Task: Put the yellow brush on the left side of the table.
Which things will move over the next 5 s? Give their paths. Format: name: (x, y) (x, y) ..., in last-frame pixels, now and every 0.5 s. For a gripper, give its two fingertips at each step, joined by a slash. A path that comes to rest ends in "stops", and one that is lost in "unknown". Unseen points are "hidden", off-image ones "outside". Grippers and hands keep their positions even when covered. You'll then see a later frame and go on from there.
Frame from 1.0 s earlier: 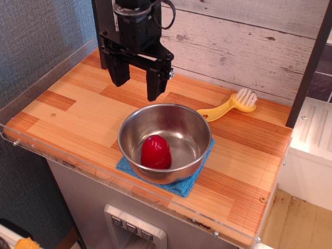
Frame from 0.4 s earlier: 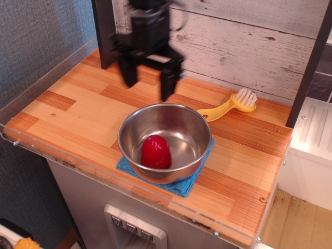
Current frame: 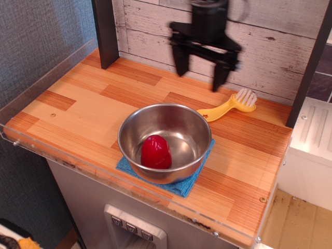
yellow brush with white bristles: (231, 106) (231, 106) (231, 103) (236, 103) (224, 96) (185, 64) (119, 67) (96, 88) (74, 108) (77, 109) (80, 112)
black robot gripper: (182, 75)/(215, 90) (201, 99)/(230, 117) (211, 107)/(237, 123) (222, 108)/(238, 117) (212, 101)/(226, 109) (173, 71)/(188, 77) (108, 73)/(122, 80) (86, 95)/(100, 101) (63, 117)/(77, 122) (65, 111)/(83, 119) (63, 103)/(90, 115)

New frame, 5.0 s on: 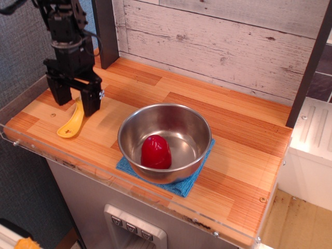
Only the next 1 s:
black robot gripper: (63, 103)/(90, 115) (94, 67)/(124, 80) (125, 77)/(158, 90)

